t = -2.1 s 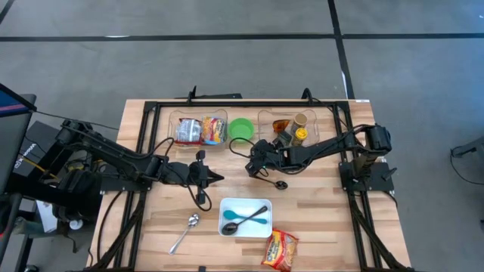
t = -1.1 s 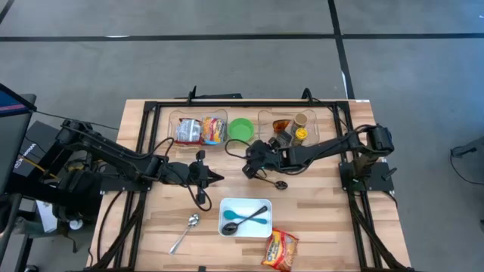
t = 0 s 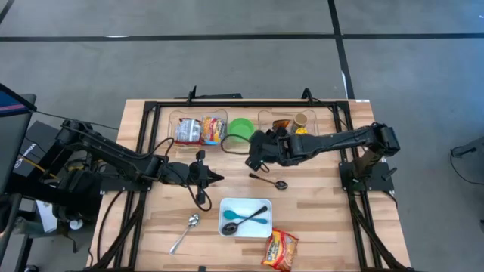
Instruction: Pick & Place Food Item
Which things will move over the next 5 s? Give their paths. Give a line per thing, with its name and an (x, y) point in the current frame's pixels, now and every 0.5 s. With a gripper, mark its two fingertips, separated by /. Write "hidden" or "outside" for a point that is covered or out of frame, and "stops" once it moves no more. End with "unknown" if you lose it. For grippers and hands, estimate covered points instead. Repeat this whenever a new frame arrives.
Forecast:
robot's right gripper: (252, 145)/(258, 137) (268, 128)/(276, 122) (268, 124)/(277, 118) (264, 127)/(272, 122) (263, 130)/(271, 125) (264, 133)/(272, 128) stops

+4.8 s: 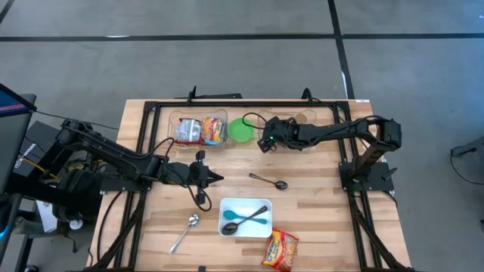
robot's left gripper: (223, 178)/(223, 178) (223, 178)/(223, 178) (223, 178)/(223, 178) (223, 178)/(223, 178) (223, 178)/(223, 178) (223, 178)/(223, 178) (222, 181)/(222, 181) (206, 200)/(206, 200) (197, 210)/(197, 210) (186, 200)/(186, 200) (184, 195)/(184, 195)
robot's right gripper: (265, 135)/(273, 128) (264, 135)/(273, 129) (263, 136)/(275, 127) (264, 130)/(276, 121) (262, 150)/(272, 137) (267, 188)/(273, 172) (277, 196)/(285, 182) (275, 186)/(284, 173) (273, 165)/(285, 153) (270, 136)/(284, 126) (269, 118)/(284, 110)

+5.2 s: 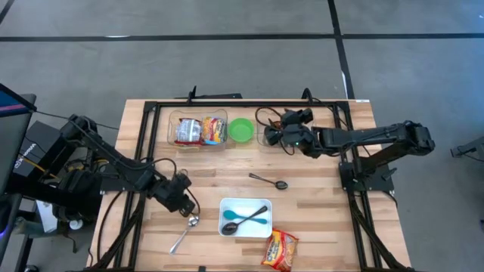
robot's left gripper: (190, 203)/(190, 203) (205, 217)/(205, 217) (214, 222)/(214, 222) (216, 248)/(216, 248) (200, 237)/(200, 237) (174, 233)/(174, 233) (181, 229)/(181, 229) (187, 233)/(187, 233) (186, 235)/(186, 235) (183, 236)/(186, 238) (180, 238)/(186, 242)

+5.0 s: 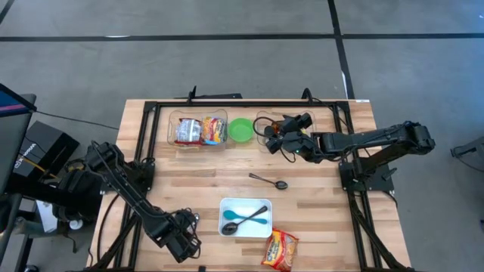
robot's left gripper: (180, 238)/(186, 242) (176, 243)/(181, 246) (173, 246)/(179, 248) (172, 243)/(177, 246) (172, 241)/(176, 244) (168, 236)/(173, 239) (169, 235)/(173, 239) (170, 235)/(173, 240) stops

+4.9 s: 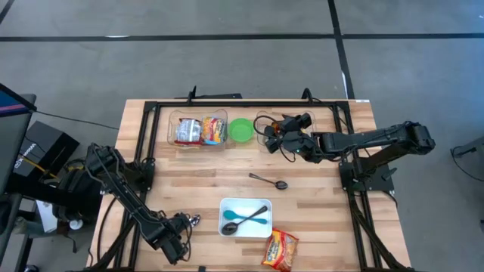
silver spoon: (185, 233) (185, 232) (190, 224) (195, 217) (201, 214) (217, 211) (227, 211) (234, 212) (240, 214) stops
robot's left gripper: (172, 237)/(173, 238) (173, 237)/(173, 238) (177, 235)/(178, 236) (190, 223)/(191, 225) (201, 216)/(202, 217) (221, 208)/(221, 210) (233, 205)/(233, 207) (235, 210)/(234, 212) (240, 211)/(239, 213) (237, 213)/(237, 214) (235, 212)/(234, 214)

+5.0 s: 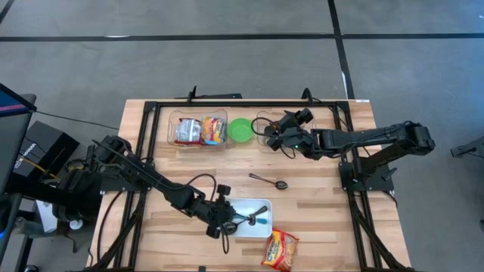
silver spoon: (238, 215) (244, 218) (247, 220) stops
robot's left gripper: (235, 212)/(234, 214) (234, 213)/(233, 215) (234, 213)/(233, 216) (242, 215)/(242, 217) (239, 197)/(239, 197) (227, 179)/(227, 179) (222, 167)/(222, 167) (222, 155)/(222, 155) (222, 150)/(222, 150) stops
robot's right gripper: (270, 123)/(284, 111) (270, 123)/(284, 111) (270, 123)/(284, 111) (270, 124)/(283, 112) (268, 138)/(280, 124) (273, 163)/(281, 147) (269, 165)/(277, 149) (270, 182)/(272, 164) (267, 174)/(271, 158) (271, 180)/(274, 165) (270, 186)/(271, 175)

